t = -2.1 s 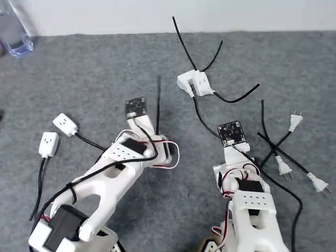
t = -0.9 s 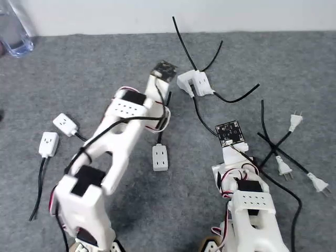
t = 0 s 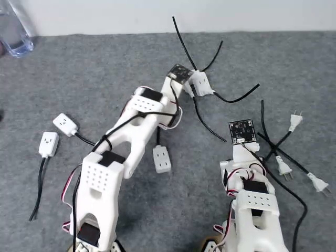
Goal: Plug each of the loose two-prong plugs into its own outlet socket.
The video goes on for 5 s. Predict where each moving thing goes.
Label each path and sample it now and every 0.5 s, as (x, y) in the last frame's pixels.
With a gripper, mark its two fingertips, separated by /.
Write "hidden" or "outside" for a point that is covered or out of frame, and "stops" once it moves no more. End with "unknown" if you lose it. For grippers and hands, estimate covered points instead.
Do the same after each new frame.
left gripper: (158, 117)/(167, 124) (142, 122)/(150, 129) (117, 130)/(125, 137) (101, 114)/(109, 118) (88, 91)/(96, 93) (75, 69)/(83, 68) (63, 99)/(72, 96) (52, 143)/(61, 138) (60, 158)/(90, 149) (66, 159)/(101, 150) (67, 159)/(102, 150)
right gripper: (238, 162)/(260, 159) (237, 163)/(259, 159) (237, 163)/(259, 159) (237, 162)/(260, 159) (237, 160)/(261, 159) (237, 159)/(261, 160) (239, 152)/(264, 155) (241, 144)/(268, 148) (252, 150)/(283, 155) (286, 158)/(325, 165) (307, 164)/(335, 174)

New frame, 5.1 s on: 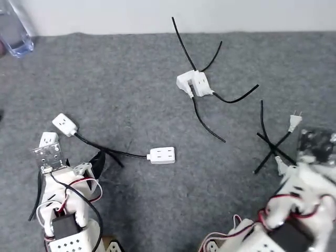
white two-prong plug: hidden hidden hidden hidden hidden hidden hidden hidden (230, 155) (214, 162) (216, 159)
right gripper: (310, 165)/(335, 176) (309, 173)/(334, 177) (307, 177)/(331, 173) (309, 185)/(327, 177) (307, 186)/(319, 180) (307, 187)/(317, 182) (303, 169)/(313, 163) (261, 153)/(272, 152) (230, 146)/(240, 149) (215, 153)/(225, 157) (215, 149)/(227, 153)

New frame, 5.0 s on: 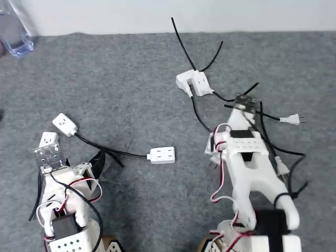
white two-prong plug: (216, 159) (216, 158) (216, 158) (216, 158) (216, 158) (216, 158) (215, 160) (212, 163) (208, 165) (202, 160) (201, 158)
right gripper: (215, 149)/(227, 153) (221, 153)/(232, 147) (236, 157)/(234, 139) (226, 155)/(220, 138) (233, 150)/(223, 135) (235, 155)/(223, 141) (229, 161)/(217, 147) (223, 161)/(214, 150) (218, 162)/(210, 154) (212, 159)/(206, 151) (210, 158)/(205, 148)

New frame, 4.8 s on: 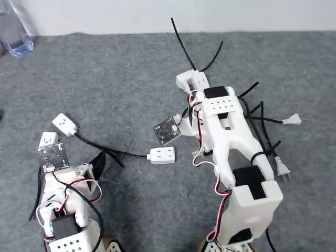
white two-prong plug: (200, 155) (204, 163) (204, 163) (204, 163) (204, 163) (204, 163) (204, 165) (204, 167) (203, 169) (202, 171) (202, 172)
right gripper: (209, 154)/(204, 145) (212, 163)/(206, 153) (216, 169)/(211, 155) (214, 169)/(207, 156) (213, 169)/(205, 157) (213, 169)/(204, 157) (211, 169)/(203, 159) (210, 171)/(202, 161) (209, 172)/(202, 162) (208, 173)/(200, 163) (208, 175)/(200, 165)

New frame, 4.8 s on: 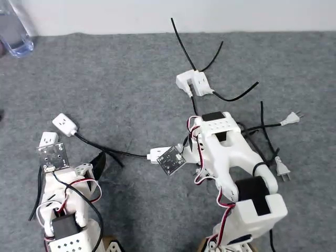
left gripper: (68, 159)/(104, 151) (68, 159)/(104, 151) (68, 159)/(104, 151) (68, 159)/(104, 151) (68, 159)/(104, 151) (68, 159)/(104, 151) (74, 160)/(111, 156) (105, 140)/(133, 125) (139, 144)/(163, 131) stops
right gripper: (208, 174)/(201, 164) (207, 176)/(199, 166) (207, 177)/(199, 167) (211, 176)/(203, 166) (211, 175)/(203, 166) (197, 172)/(193, 163) (188, 160)/(197, 154) (176, 158)/(184, 151) (172, 155)/(181, 148) (167, 153)/(175, 146) (163, 151)/(171, 144)

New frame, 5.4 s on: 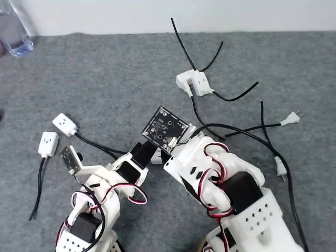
left gripper: (139, 142)/(162, 131) (139, 142)/(162, 131) (139, 142)/(162, 131) (139, 144)/(162, 132) (141, 145)/(164, 133) (130, 143)/(152, 128) (108, 144)/(124, 127) (103, 157)/(113, 145) stops
right gripper: (166, 152)/(174, 145) (166, 152)/(174, 145) (166, 152)/(174, 145) (166, 152)/(174, 145) (171, 156)/(179, 149) (173, 154)/(180, 147) (177, 151)/(182, 143) (177, 149)/(178, 139) (176, 149)/(174, 139) (175, 148)/(172, 138) (173, 147)/(171, 137)

